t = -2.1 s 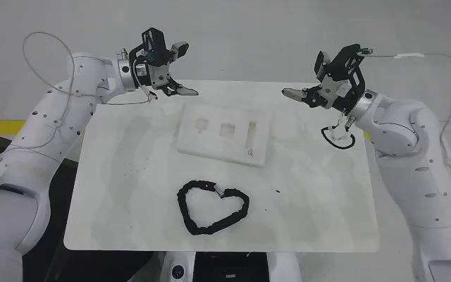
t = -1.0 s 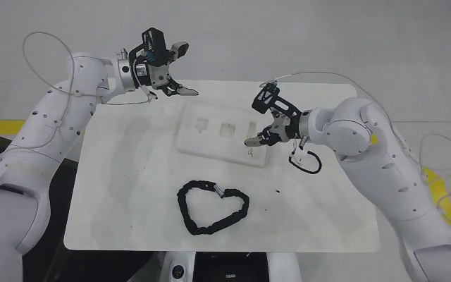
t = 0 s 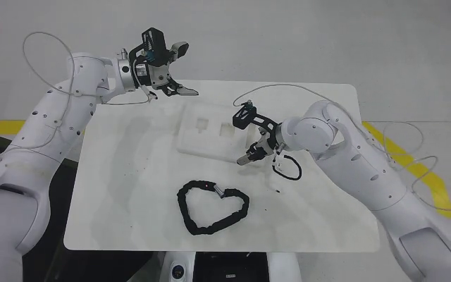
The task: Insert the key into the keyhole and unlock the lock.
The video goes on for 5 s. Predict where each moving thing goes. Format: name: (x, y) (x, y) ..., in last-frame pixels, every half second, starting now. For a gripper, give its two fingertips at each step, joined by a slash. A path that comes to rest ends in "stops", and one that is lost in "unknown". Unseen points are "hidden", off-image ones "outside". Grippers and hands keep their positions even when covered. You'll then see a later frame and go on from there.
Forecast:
small metal key: hidden hidden hidden hidden (250, 152) (254, 146) (259, 139) (265, 132) (272, 123) stops
robot's left gripper: (188, 47)/(197, 98) (188, 47)/(197, 98) (188, 47)/(197, 98) (188, 47)/(197, 98) (188, 47)/(197, 98) (188, 47)/(197, 98) (188, 47)/(197, 98) (188, 47)/(197, 98) (188, 47)/(197, 98) (207, 79)/(206, 129) (228, 141)/(208, 185)
robot's right gripper: (237, 164)/(260, 136) (234, 171)/(259, 142) (234, 168)/(259, 148) (241, 158)/(253, 150) (248, 154)/(248, 154) (255, 145)/(255, 144) (258, 140)/(258, 140) (269, 132)/(270, 131) (280, 122)/(281, 122) stops

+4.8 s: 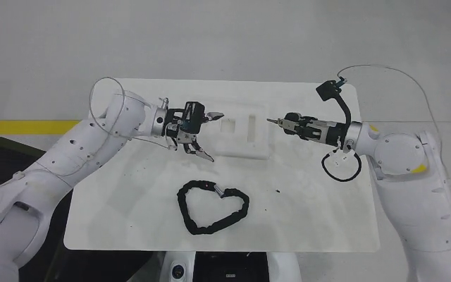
small metal key: (274, 121) (274, 121) (274, 121) (274, 121) (274, 121) (274, 121) (269, 124) (258, 130) (246, 138) (232, 152) (229, 152)
black chain lock: (212, 207) (212, 207) (212, 207) (212, 207) (212, 207) (212, 207) (213, 204) (215, 197) (216, 191) (214, 186) (214, 185)
robot's left gripper: (222, 116)/(211, 164) (230, 153)/(207, 194) (230, 153)/(207, 194) (227, 168)/(203, 206) (226, 174)/(200, 209) (224, 183)/(211, 201) (221, 192)/(220, 193) (226, 180)/(226, 182) (225, 160)/(225, 162) (218, 151)/(218, 152) (218, 151)/(218, 153)
robot's right gripper: (280, 122)/(280, 122) (280, 122)/(280, 122) (280, 122)/(280, 122) (280, 122)/(280, 122) (280, 122)/(280, 122) (280, 122)/(280, 122) (280, 122)/(280, 122) (268, 129)/(269, 129) (251, 137)/(252, 137) (235, 152)/(235, 152) (234, 151)/(234, 151)

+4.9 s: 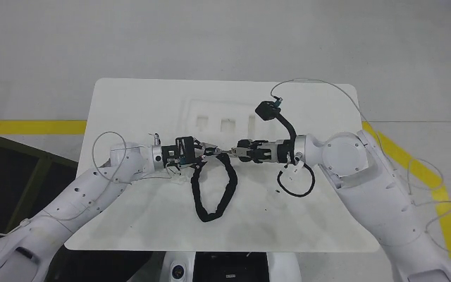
small metal key: (229, 152) (227, 154) (226, 153) (224, 151) (225, 151) (222, 151) (219, 151) (218, 151) (222, 154) (226, 156) (229, 156)
robot's left gripper: (218, 151)/(218, 153) (218, 151)/(218, 153) (218, 151)/(218, 153) (218, 151)/(218, 153) (218, 151)/(218, 153) (218, 151)/(218, 153) (218, 151)/(218, 153) (218, 151)/(218, 153) (221, 156)/(221, 157) (223, 162)/(223, 164) (227, 167)/(227, 168)
robot's right gripper: (234, 151)/(234, 151) (232, 154)/(232, 154) (228, 151)/(229, 151) (227, 149)/(228, 149) (228, 149)/(229, 149) (225, 147)/(225, 147) (220, 149)/(221, 149) (211, 149)/(224, 149) (222, 165)/(243, 148) (243, 184)/(247, 142) (242, 193)/(240, 146)

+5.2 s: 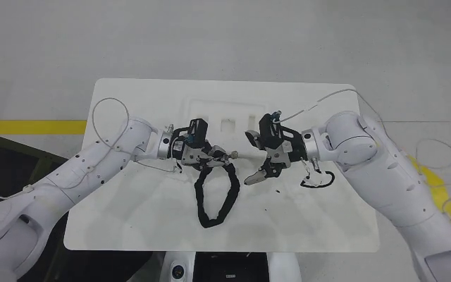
small metal key: (231, 155) (231, 155) (230, 154) (230, 155) (230, 155) (230, 155) (229, 156) (229, 153) (227, 149) (224, 145) (218, 140)
black chain lock: (216, 191) (216, 190) (216, 190) (216, 190) (216, 190) (216, 190) (216, 191) (217, 189) (218, 187) (219, 184) (218, 181)
robot's left gripper: (225, 162)/(225, 163) (225, 161)/(225, 163) (225, 161)/(225, 163) (225, 161)/(225, 163) (225, 161)/(225, 163) (225, 161)/(225, 163) (225, 161)/(225, 163) (226, 160)/(226, 161) (225, 156)/(225, 158) (225, 156)/(225, 158) (214, 146)/(214, 147)
robot's right gripper: (246, 186)/(243, 140) (246, 185)/(243, 139) (242, 182)/(237, 130) (234, 165)/(231, 143) (231, 156)/(231, 153) (226, 159)/(226, 158) (223, 160)/(223, 159) (233, 172)/(240, 143) (231, 181)/(239, 146) (228, 162)/(228, 161) (234, 164)/(234, 163)

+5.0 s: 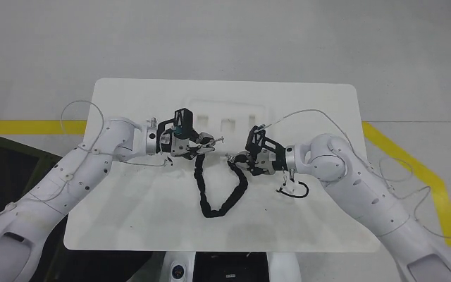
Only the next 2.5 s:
robot's left gripper: (214, 146)/(214, 147) (204, 142)/(204, 144) (202, 103)/(206, 145) (204, 66)/(209, 116) (195, 53)/(205, 102) unknown
robot's right gripper: (234, 164)/(234, 163) (238, 167)/(244, 149) (258, 159)/(270, 124) (278, 123)/(300, 84) (292, 110)/(318, 70) unknown

